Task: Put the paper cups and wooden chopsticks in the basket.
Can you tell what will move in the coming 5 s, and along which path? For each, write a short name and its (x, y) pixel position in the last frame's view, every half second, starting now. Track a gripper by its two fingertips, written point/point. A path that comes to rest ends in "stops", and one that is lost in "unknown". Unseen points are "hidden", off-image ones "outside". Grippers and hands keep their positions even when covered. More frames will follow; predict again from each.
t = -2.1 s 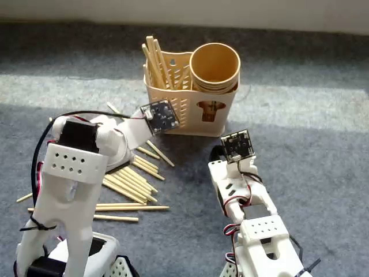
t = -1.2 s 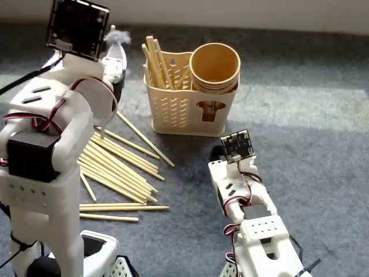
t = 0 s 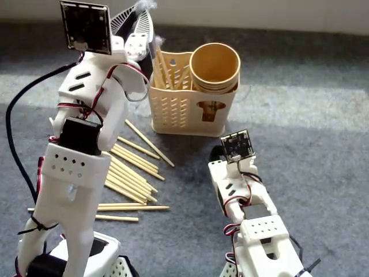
wooden chopstick: (156, 65) (160, 82) stops
wooden chopstick: (83, 215) (83, 215) (83, 215) (83, 215) (83, 215) (83, 215) (83, 215) (83, 215) (82, 210) (80, 197) (78, 181)
left gripper: (137, 5)/(145, 6) (139, 31)/(157, 35) (119, 68)/(138, 73) (111, 111)/(126, 121) (105, 152)/(116, 167) (106, 184)/(114, 199) (110, 204)/(115, 220) (116, 211)/(118, 223) (116, 208)/(118, 214) (115, 190)/(116, 195) (112, 169)/(114, 173)

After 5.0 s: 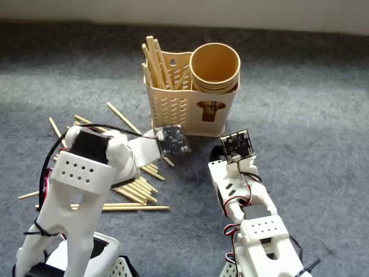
wooden chopstick: (78, 184) (98, 137) (117, 88) (130, 54) (138, 53) (141, 54) (145, 52) (145, 51) (147, 50) (150, 48) (162, 57)
left gripper: (113, 173)/(115, 177) (118, 107)/(121, 110) (121, 41)/(126, 43) (114, 6)/(119, 7) (117, 0)/(122, 0) (121, 0)/(127, 0) (125, 0)/(131, 0) (127, 0)/(132, 0) (128, 0)/(134, 0) (132, 0)/(138, 0) (139, 5)/(149, 6)

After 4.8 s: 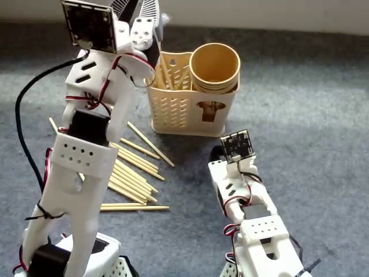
wooden chopstick: (158, 45) (170, 81) (178, 88) stops
left gripper: (141, 0)/(148, 0) (134, 16)/(152, 18) (114, 76)/(132, 83) (111, 148)/(125, 160) (122, 192)/(129, 208) (133, 200)/(137, 216) (137, 200)/(141, 216) (139, 200)/(142, 216) (142, 205)/(143, 211) (145, 169)/(146, 173) (148, 132)/(150, 136)

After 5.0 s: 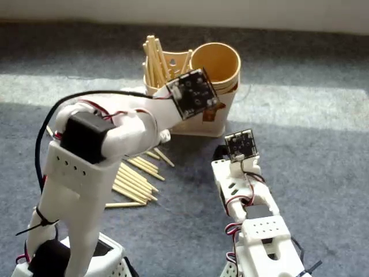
wooden chopstick: hidden hidden (170, 49) (173, 72) (177, 89) stops
left gripper: (148, 132)/(150, 136) (165, 22)/(170, 23) (171, 0)/(177, 0) (167, 15)/(179, 18) (160, 44)/(177, 49) (144, 71)/(161, 77) (128, 108)/(143, 117) (113, 142)/(128, 154) (110, 168)/(120, 182) (106, 194)/(113, 210) (110, 200)/(114, 216)

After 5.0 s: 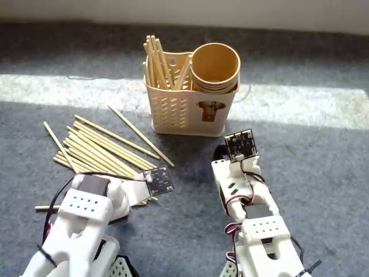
wooden chopstick: (91, 205) (91, 207) (88, 218) (84, 216) hidden hidden (120, 81) (137, 61) (152, 67) (163, 79) (174, 92)
left gripper: (110, 200)/(114, 216) (114, 199)/(118, 215) (115, 208)/(117, 213) (113, 202)/(114, 206) (112, 172)/(114, 175) (114, 109)/(119, 112) (108, 45)/(115, 45) (118, 26)/(125, 26) (137, 28)/(144, 30) (126, 52)/(137, 55) (108, 79)/(123, 85)

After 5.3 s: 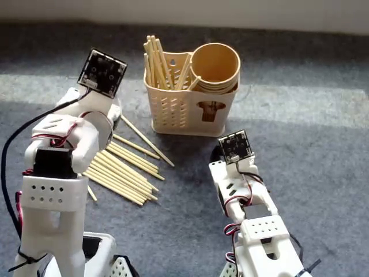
wooden chopstick: (70, 161) (70, 161) (70, 161) (70, 161) (71, 161) (73, 160) (74, 158) (72, 152) (70, 148) stops
wooden chopstick: (98, 182) (98, 182) (98, 182) (98, 182) (98, 181) (97, 182) (96, 185) (94, 191) (96, 193) (99, 191) (107, 190)
wooden chopstick: (100, 178) (100, 178) (100, 178) (100, 178) (99, 178) (98, 179) (95, 182) (88, 187) (83, 188) (82, 190) hidden
left gripper: (97, 96)/(115, 102) (103, 152)/(109, 165) (108, 187)/(107, 202) (113, 188)/(112, 204) (117, 187)/(115, 202) (121, 187)/(119, 201) (125, 190)/(123, 201) (125, 191)/(123, 199) (123, 188)/(123, 193) (123, 183)/(124, 188) (125, 184)/(127, 188)
right gripper: (218, 149)/(223, 148) (223, 148)/(228, 147) (227, 148)/(231, 147) stops

